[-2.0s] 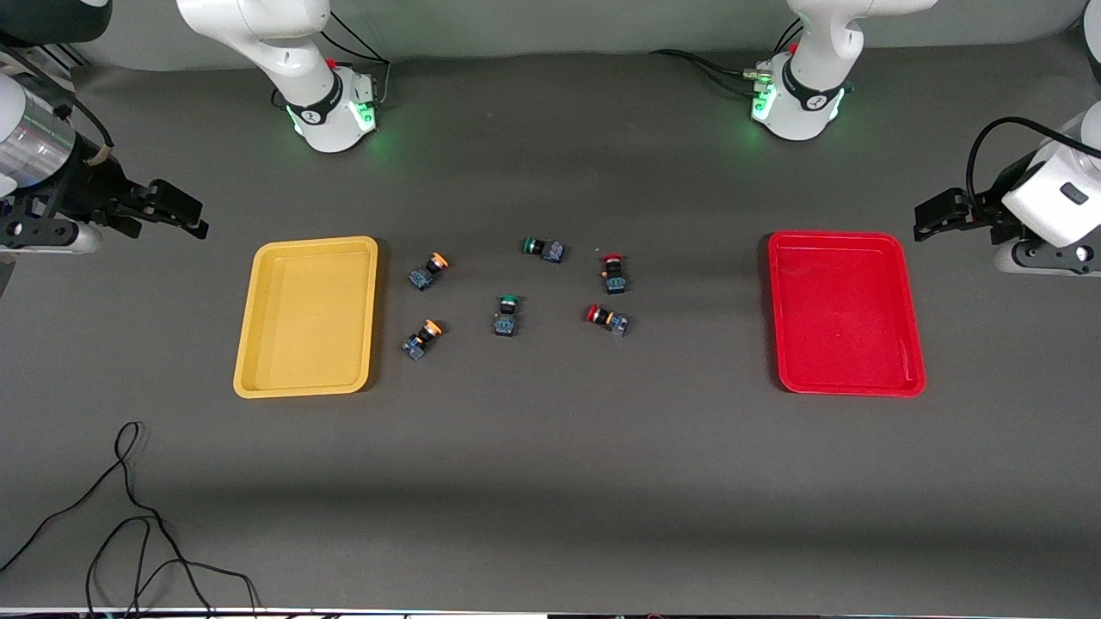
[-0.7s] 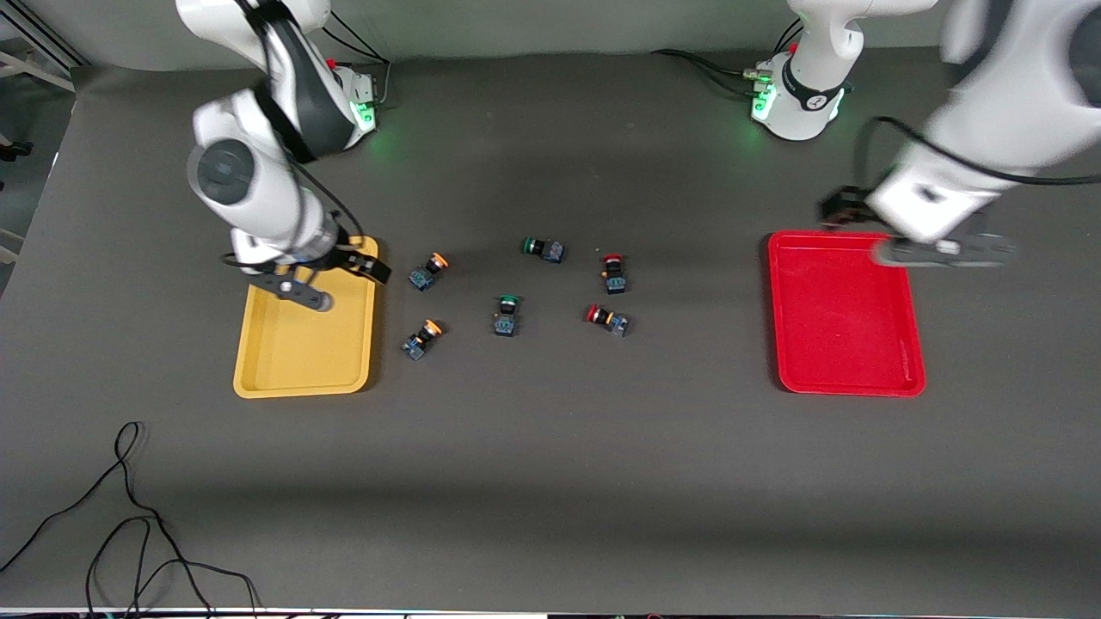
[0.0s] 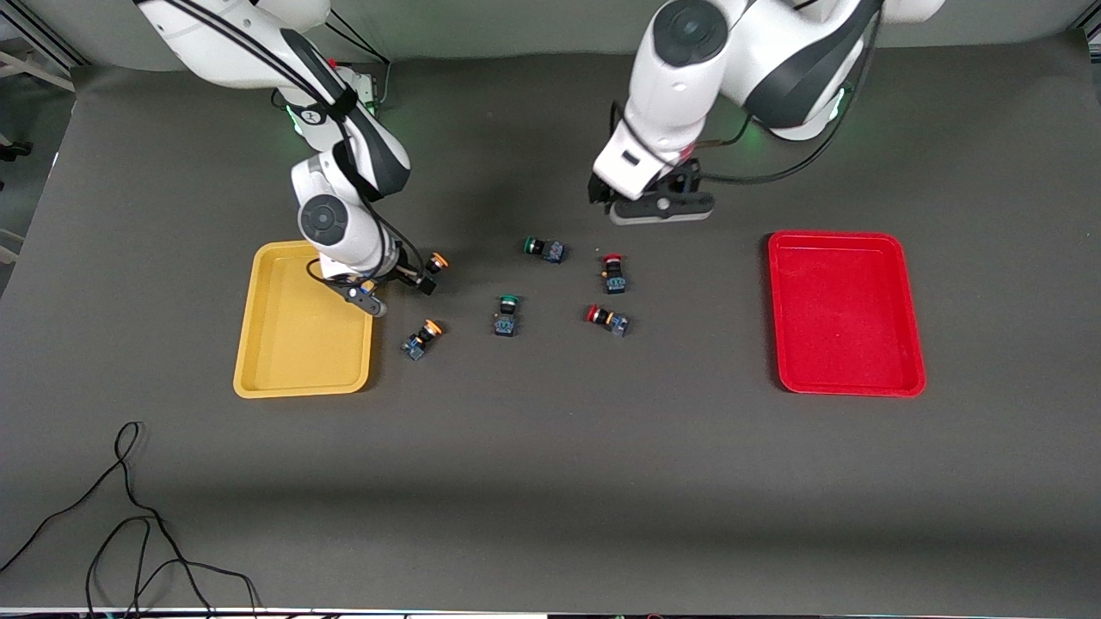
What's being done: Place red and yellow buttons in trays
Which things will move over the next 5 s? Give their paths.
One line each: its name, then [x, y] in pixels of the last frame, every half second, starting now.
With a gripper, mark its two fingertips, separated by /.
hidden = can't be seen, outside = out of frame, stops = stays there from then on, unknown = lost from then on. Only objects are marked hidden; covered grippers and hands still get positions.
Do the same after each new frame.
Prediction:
yellow push button: [428, 270] [426, 269] [417, 270] [367, 277] [318, 285] [309, 287] hidden hidden hidden hidden [310, 287]
yellow push button: [421, 339] [421, 339] [421, 339] [421, 339] [421, 339] [421, 339] [421, 339] [421, 339] [394, 338] [343, 337] [299, 336]
red push button: [614, 273] hidden hidden hidden hidden [750, 282] [834, 309] [857, 323] stops
robot's left gripper: [610, 210]/[667, 206] [589, 262]/[637, 256] [587, 278]/[630, 272] [597, 276]/[616, 272] [617, 296]/[633, 291] [716, 286]/[735, 283] [850, 305]/[869, 305] [839, 320]/[874, 321] [840, 310]/[891, 310] [722, 307]/[770, 290] [614, 317]/[646, 285]
robot's right gripper: [392, 266]/[426, 287] [412, 269]/[437, 287] [405, 274]/[420, 284] [292, 277]/[307, 287] [291, 284]/[308, 295] [279, 288]/[313, 312] [359, 308]/[393, 337] [396, 331]/[425, 357] [414, 341]/[424, 351] [369, 330]/[381, 340] [295, 338]/[307, 346]

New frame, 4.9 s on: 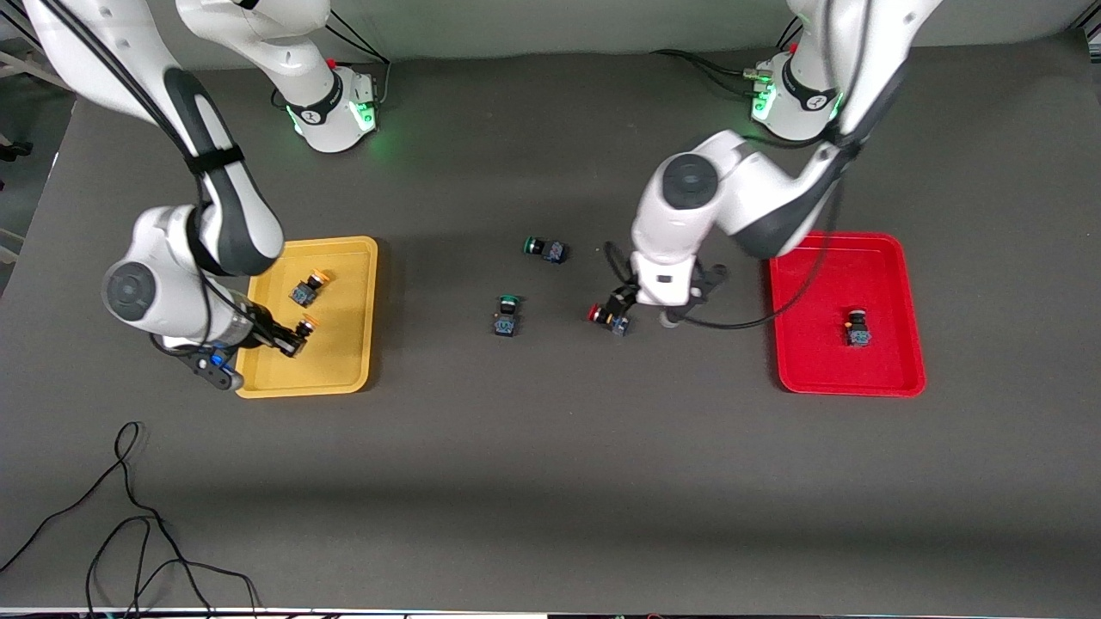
yellow push button: [298, 335] [310, 341] [320, 346] stops
red push button: [607, 320] hidden hidden [719, 279] [775, 288] [809, 297] stops
robot's left gripper: [620, 314]/[654, 283] [604, 343]/[632, 311] [608, 339]/[619, 327] [655, 315]/[670, 308] [788, 298]/[806, 296] [808, 308]/[827, 307] [823, 318]/[871, 314] [881, 290]/[943, 288] [939, 257]/[1010, 255] [923, 246]/[996, 247] [931, 243]/[1005, 245]
robot's right gripper: [290, 336]/[302, 344] [284, 338]/[310, 356] [193, 281]/[239, 301] [136, 235]/[195, 241] [113, 222]/[176, 223] [119, 233]/[182, 233] [127, 235]/[190, 234] [127, 239]/[190, 238] [140, 252]/[201, 251] stops

